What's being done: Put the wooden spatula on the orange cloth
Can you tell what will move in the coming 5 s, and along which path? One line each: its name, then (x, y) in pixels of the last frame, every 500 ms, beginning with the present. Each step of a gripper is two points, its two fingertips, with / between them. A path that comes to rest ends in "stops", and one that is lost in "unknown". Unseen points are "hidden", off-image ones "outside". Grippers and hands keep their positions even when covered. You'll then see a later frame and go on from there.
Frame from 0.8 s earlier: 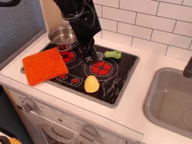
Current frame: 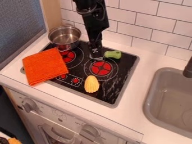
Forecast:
grey spatula with green handle: (105, 55) (105, 55) (105, 55) (105, 55) (104, 57) (102, 51) (91, 40) (59, 35) (38, 48) (34, 60) (37, 67)
black robot gripper: (96, 56)/(99, 50) (101, 58)/(104, 51) (107, 60)/(108, 52) (112, 61)/(113, 54) (112, 63)/(113, 56) (111, 56)/(112, 50) (101, 45)/(102, 39) (68, 41)/(70, 35) (47, 54)/(49, 47) (43, 65)/(44, 58) (47, 72)/(46, 64)

